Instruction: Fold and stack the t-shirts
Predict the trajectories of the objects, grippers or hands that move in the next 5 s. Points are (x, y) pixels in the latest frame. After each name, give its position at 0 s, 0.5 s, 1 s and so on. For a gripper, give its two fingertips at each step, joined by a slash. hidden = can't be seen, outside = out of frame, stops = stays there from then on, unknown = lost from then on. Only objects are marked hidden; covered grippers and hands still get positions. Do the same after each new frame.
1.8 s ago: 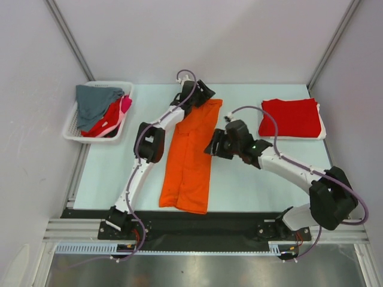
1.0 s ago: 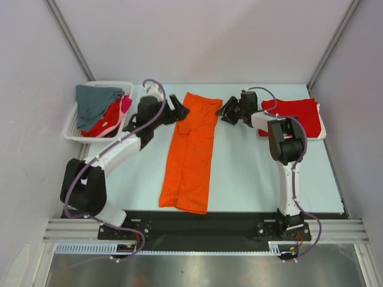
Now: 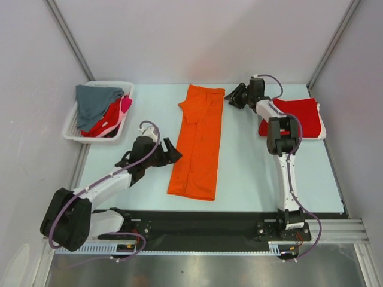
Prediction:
orange t-shirt: (199, 142) (199, 142) (199, 143) (199, 143) (199, 143) (200, 143) (202, 145) (202, 145) (202, 145) (203, 136) (203, 127)
robot's left gripper: (167, 158)/(181, 155) (162, 173)/(173, 170) (162, 176)/(171, 174) (166, 178)/(173, 176) (172, 183)/(174, 182) (173, 186)/(174, 186) (173, 189)/(179, 188) (174, 192)/(178, 191) (177, 194)/(177, 194) (183, 171)/(183, 171) (182, 139)/(182, 139)
robot's right gripper: (225, 99)/(229, 103) (217, 125)/(220, 127) (221, 132)/(221, 132) (220, 149)/(225, 152) (216, 180)/(221, 182) (212, 196)/(215, 197) (223, 199)/(224, 199) (220, 199)/(224, 200) (225, 197)/(225, 197) (225, 175)/(225, 175) (222, 144)/(222, 144)

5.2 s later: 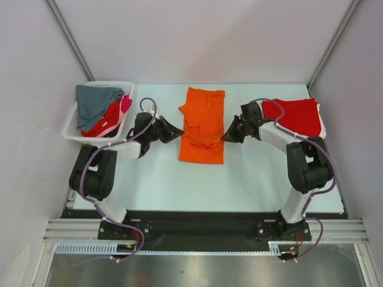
robot's left gripper: (183, 132)/(183, 132) (184, 119)/(184, 119) (185, 120)/(185, 120) (181, 124)/(189, 116) (175, 142)/(182, 135) (180, 146)/(185, 142) (181, 148)/(181, 148) (178, 155)/(179, 154) (176, 157)/(181, 154) (182, 157)/(182, 157) (181, 157)/(181, 157)
robot's right gripper: (222, 139)/(222, 139) (222, 128)/(222, 128) (225, 127)/(225, 127) (221, 119)/(233, 128) (218, 141)/(225, 144) (218, 146)/(225, 148) (222, 151)/(222, 151) (222, 157)/(222, 157) (218, 159)/(223, 161) (221, 161)/(221, 161) (225, 157)/(225, 157)

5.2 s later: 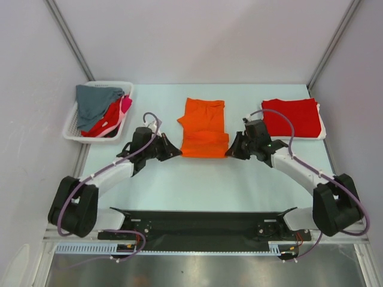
orange t-shirt: (204, 129) (202, 134) (202, 147) (203, 139) (203, 136) (203, 133) stops
robot's left gripper: (181, 153)/(181, 153) (178, 152)/(178, 152) (178, 176)/(178, 176) (182, 150)/(182, 150) (180, 127)/(180, 127) (177, 112)/(187, 105) (174, 118)/(184, 111) (178, 123)/(185, 119) (184, 123)/(186, 122) (185, 122)/(186, 121) (187, 121)/(188, 120)
robot's right gripper: (227, 154)/(227, 154) (228, 146)/(228, 146) (229, 171)/(229, 171) (231, 145)/(231, 145) (228, 125)/(228, 125) (223, 107)/(234, 115) (222, 116)/(232, 122) (217, 118)/(224, 121) (213, 117)/(221, 120) (240, 122)/(248, 123) (256, 128)/(263, 126)

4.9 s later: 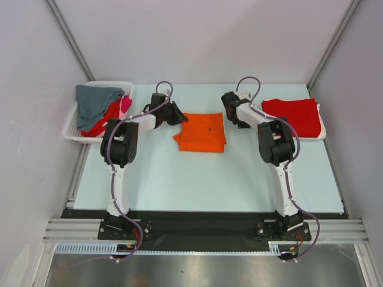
orange t-shirt: (202, 133) (202, 133) (203, 133) (203, 133) (203, 133) (203, 133) (203, 133) (203, 133) (203, 132) (205, 123) (255, 114)
folded red t-shirt: (290, 118) (290, 118) (290, 118) (284, 119) (281, 119) stops
folded white t-shirt: (293, 121) (293, 121) (293, 121) (287, 122) (284, 122) stops
robot's left gripper: (187, 120)/(188, 120) (187, 122)/(188, 121) (188, 122)/(189, 122) (187, 123)/(188, 122) (186, 124)/(188, 123) (182, 123)/(189, 119) (178, 125)/(188, 120) (180, 120)/(186, 117) (187, 118)/(187, 118) (188, 107)/(188, 107) (232, 97)/(232, 97)
robot's right gripper: (251, 126)/(259, 125) (267, 129)/(271, 127) (265, 129)/(265, 129) (253, 126)/(253, 126) (240, 127)/(247, 124) (236, 115)/(249, 117) (220, 119)/(230, 123) (218, 118)/(225, 121) (217, 119)/(217, 119) (224, 109)/(224, 109) (284, 89)/(284, 89)

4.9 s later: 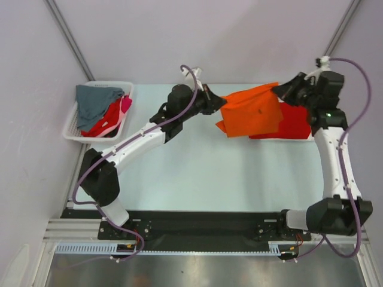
orange t-shirt: (251, 112) (279, 125) (288, 127) (286, 120) (287, 118) (284, 117) stops
robot's left gripper: (225, 100)/(225, 100) (270, 109)/(270, 109) (275, 107)/(275, 107) (274, 103)/(274, 103) (275, 101)/(275, 101) (264, 97)/(264, 96) (228, 99)/(241, 95) (214, 80)/(228, 79) (209, 97)/(223, 96) (197, 97)/(213, 97) (178, 123)/(195, 122)
robot's right gripper: (274, 89)/(274, 89) (314, 110)/(314, 110) (313, 115)/(313, 115) (313, 107)/(313, 107) (313, 99)/(313, 99) (305, 100)/(305, 100) (298, 93)/(308, 107) (301, 90)/(303, 92) (296, 102)/(296, 103) (286, 90)/(287, 91) (234, 105)/(236, 105)

